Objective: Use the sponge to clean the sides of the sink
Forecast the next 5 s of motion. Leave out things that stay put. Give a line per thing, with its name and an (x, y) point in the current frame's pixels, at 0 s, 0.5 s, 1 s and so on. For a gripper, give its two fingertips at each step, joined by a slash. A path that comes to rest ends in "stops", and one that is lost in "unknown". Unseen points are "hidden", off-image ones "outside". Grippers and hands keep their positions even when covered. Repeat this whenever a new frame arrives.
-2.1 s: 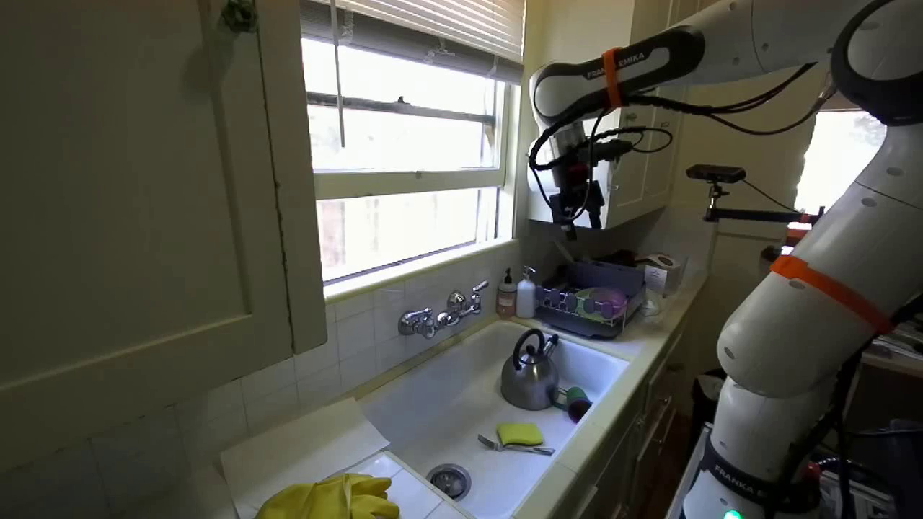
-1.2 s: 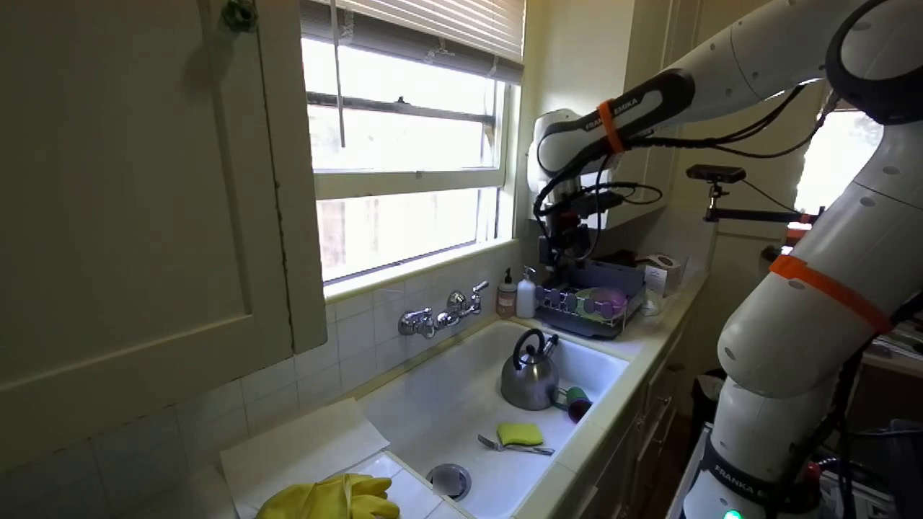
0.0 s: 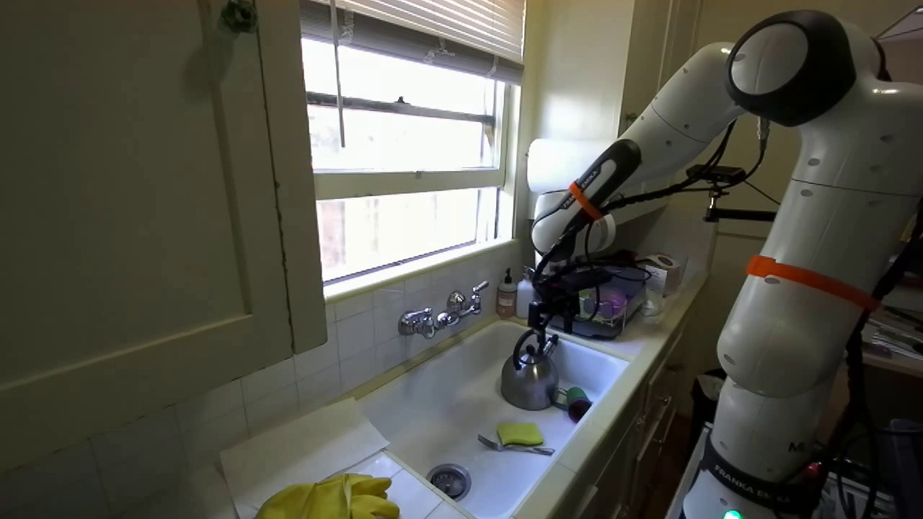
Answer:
gripper: (567, 333)/(543, 343) (559, 346)/(534, 357) (538, 380)/(514, 390) (525, 393)/(502, 404) (523, 394)/(500, 405) (523, 394)/(500, 405) (520, 396)/(504, 413) (518, 409)/(512, 430) (518, 414)/(514, 436) stops

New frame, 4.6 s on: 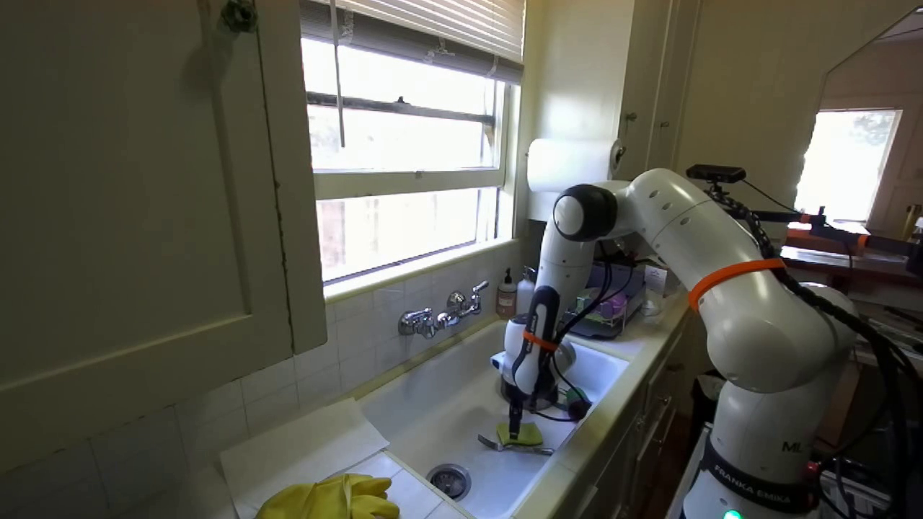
yellow sponge: (519, 434) (519, 434) (518, 433) (517, 432) (516, 429) (508, 422) (490, 419) (465, 426) (438, 448) (439, 473) (447, 484)
gripper: (515, 415)/(514, 437) (512, 416)/(514, 439) (511, 428)/(513, 439) (510, 434)/(510, 435) (509, 432)/(509, 432) (502, 422)/(502, 423) (484, 420)/(484, 421) (458, 428)/(458, 429) (429, 449)/(430, 450) (434, 479)/(434, 480) (447, 492)/(448, 494)

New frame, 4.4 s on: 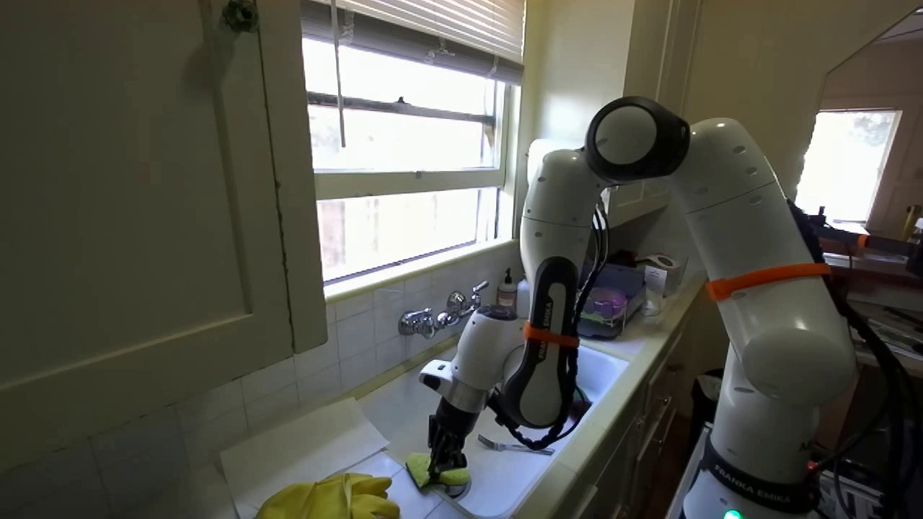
yellow sponge: (437, 471) (446, 482) (454, 492) (456, 493) (438, 479) (424, 468) (409, 458) (392, 450) (383, 447) (399, 456) (430, 470)
white paper towel sheet: (303, 457) (303, 457) (303, 457) (303, 457) (303, 457) (303, 457) (303, 457) (292, 456) (284, 456) stops
gripper: (431, 475)/(432, 477) (444, 489)/(445, 490) (456, 507)/(458, 508) (458, 501)/(459, 502) (436, 480)/(436, 482) (420, 476)/(421, 478) (405, 464)/(405, 465) (388, 455)/(389, 456) (376, 450)/(376, 452) (385, 458)/(386, 459) (412, 468)/(413, 469)

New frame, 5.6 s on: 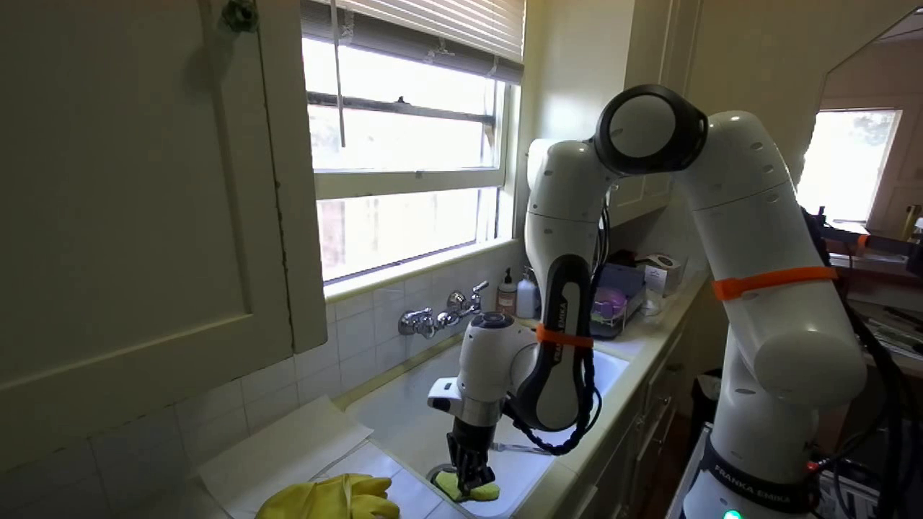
yellow sponge: (467, 487) (485, 493) (510, 477) (535, 455) (560, 435) (574, 420) (586, 408) (596, 396) (603, 388) stops
gripper: (460, 492)/(461, 493) (483, 500)/(484, 501) (505, 483)/(506, 484) (526, 460)/(527, 461) (553, 443)/(553, 444) (568, 429)/(568, 430) (579, 415)/(579, 416) (589, 402)/(589, 403) (596, 394)/(595, 395) (603, 386)/(603, 386) (607, 381)/(607, 382)

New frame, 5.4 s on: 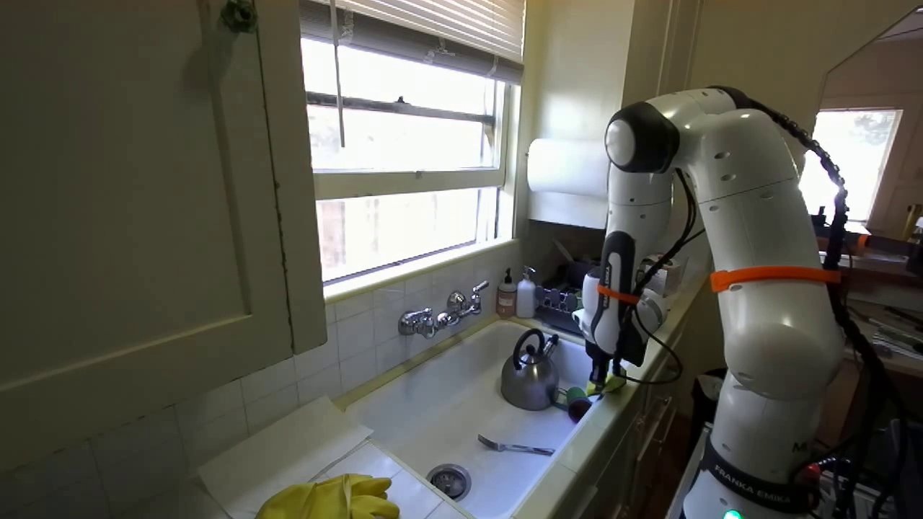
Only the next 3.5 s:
yellow sponge: (606, 385) (594, 388) (570, 376) (541, 368) (526, 378) (496, 418) stops
gripper: (600, 389)/(599, 390) (585, 391)/(585, 392) (560, 377)/(560, 378) (533, 369)/(533, 370) (522, 375)/(521, 377) (525, 372)/(521, 387) (532, 371)/(522, 395) (535, 378)/(523, 401)

